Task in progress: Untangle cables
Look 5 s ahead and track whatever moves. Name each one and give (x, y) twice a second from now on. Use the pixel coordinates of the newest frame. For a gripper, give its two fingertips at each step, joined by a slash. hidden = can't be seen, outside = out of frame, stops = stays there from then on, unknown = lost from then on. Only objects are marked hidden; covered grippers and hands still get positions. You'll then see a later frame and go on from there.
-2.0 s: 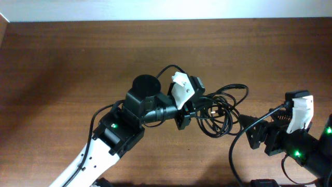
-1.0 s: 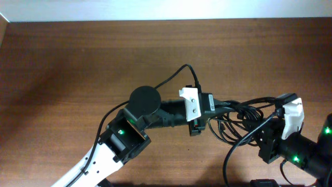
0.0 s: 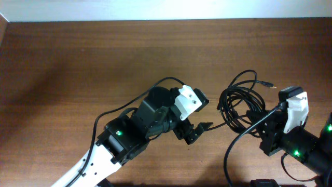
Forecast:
tangled black cable bundle: (242, 105) (232, 116) (223, 126) (219, 126) (212, 128) (206, 132) (201, 133) (201, 133) (202, 133) (210, 121) (227, 102)
robot's left gripper: (193, 98)/(211, 124) (192, 92)/(211, 126) (196, 90)/(214, 123) (202, 100)/(214, 122) (208, 109)/(208, 109) (187, 94)/(190, 97) (169, 92)/(194, 109) (190, 122)/(208, 141) (186, 137)/(201, 150) (200, 139)/(200, 139) (220, 101)/(221, 102)
robot's right gripper: (250, 111)/(250, 111) (249, 119)/(249, 119) (235, 130)/(235, 130) (231, 133)/(231, 132) (224, 148)/(235, 124) (231, 138)/(248, 120) (233, 137)/(251, 121) (250, 125)/(274, 120) (251, 125)/(276, 120) stops

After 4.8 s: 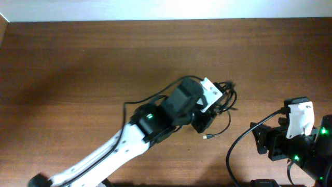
tangled black cable bundle: (222, 103) (233, 101) (234, 106) (227, 105) (216, 101) (204, 97) (207, 96) (214, 95) (224, 95) (229, 96) (228, 95)
robot's left gripper: (216, 110)/(216, 111) (229, 107)/(229, 107) (242, 119)/(242, 120) (202, 102)/(202, 102) (201, 97)/(201, 97) (203, 92)/(203, 93) (204, 90)/(204, 90) (208, 87)/(208, 88) (243, 104)/(243, 104) (242, 105)/(242, 105) (225, 104)/(225, 104)
robot's right gripper: (251, 125)/(277, 120) (249, 123)/(278, 118) (244, 108)/(270, 103) (246, 109)/(271, 108) (223, 120)/(238, 106) (219, 106)/(234, 88) (214, 107)/(225, 86) (214, 111)/(221, 83) (214, 104)/(219, 79) (236, 93)/(255, 82) (268, 94)/(298, 94)

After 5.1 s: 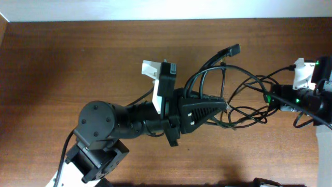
tangled black cable bundle: (228, 95) (208, 92) (189, 99) (160, 83) (175, 83) (194, 85) (201, 84) (205, 83) (209, 82) (213, 81) (213, 83)
robot's left gripper: (223, 102)/(224, 103) (178, 88)/(178, 88) (166, 77)/(167, 77) (170, 73)/(171, 74) (175, 70)/(175, 70) (201, 79)/(201, 79) (210, 82)/(210, 82) (219, 85)/(219, 86) (218, 79)/(218, 79) (230, 91)/(230, 92) (236, 99)/(236, 99)
robot's right gripper: (270, 95)/(301, 97) (274, 94)/(305, 99) (244, 99)/(262, 94) (240, 98)/(252, 89) (228, 107)/(241, 94) (212, 115)/(227, 96) (209, 108)/(225, 91) (204, 99)/(219, 85) (199, 94)/(214, 81) (193, 83)/(214, 75) (193, 81)/(215, 78)

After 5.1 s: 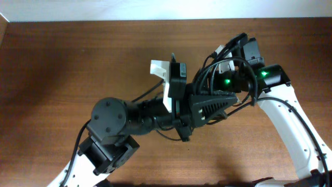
tangled black cable bundle: (213, 84) (200, 82) (198, 78) (199, 69) (200, 60) (213, 57) (213, 81) (200, 73) (176, 86) (198, 88) (219, 91)
robot's left gripper: (234, 97)/(235, 98) (216, 73)/(216, 74) (213, 67)/(213, 67) (214, 68)/(214, 68) (217, 66)/(217, 66) (226, 76)/(226, 76) (202, 66)/(203, 66) (187, 51)/(187, 51) (199, 49)/(200, 50) (209, 56)/(210, 56) (231, 89)/(231, 89)
robot's right gripper: (194, 85)/(216, 83) (206, 104)/(229, 94) (208, 106)/(231, 89) (195, 90)/(214, 72) (192, 71)/(213, 54) (238, 61)/(265, 66) (292, 78)/(317, 94) (272, 77)/(294, 86) (250, 95)/(261, 90) (249, 105)/(264, 95) (251, 103)/(268, 91)

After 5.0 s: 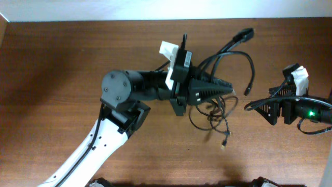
tangled black cable bundle: (219, 91) (220, 87) (222, 86) (226, 86) (228, 84) (227, 88) (225, 95) (221, 97) (202, 88) (179, 96) (171, 107)
robot's left gripper: (231, 89)/(231, 89) (232, 92)/(232, 93) (230, 92)/(230, 93) (236, 94)/(236, 95) (244, 106)/(244, 107) (240, 106)/(239, 107) (234, 114)/(233, 115) (224, 124)/(224, 125) (220, 77)/(220, 78) (190, 44)/(192, 45) (144, 73)/(171, 75)
robot's right gripper: (251, 103)/(268, 91) (233, 108)/(246, 91) (228, 104)/(242, 85) (226, 101)/(239, 86) (223, 88)/(238, 78) (223, 85)/(243, 80) (254, 86)/(276, 89) (264, 87)/(286, 93) (247, 85)/(262, 86) (254, 79)/(273, 70) (256, 94)/(280, 85)

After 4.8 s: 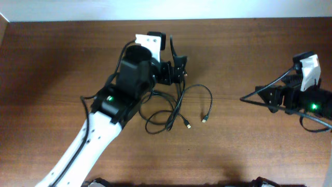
tangled black cable bundle: (171, 104) (171, 111) (171, 117) (172, 118) (173, 115) (173, 112) stops
robot's left gripper: (158, 55)/(185, 58) (137, 85)/(164, 87) (136, 99)/(162, 102) (161, 121)/(185, 119) (157, 125)/(182, 119) (169, 116)/(194, 118) (182, 125)/(182, 125) (183, 102)/(185, 102) (178, 111)/(203, 120) (179, 118)/(199, 126) (188, 120)/(192, 121)
robot's right gripper: (256, 88)/(280, 79) (256, 98)/(281, 91) stops

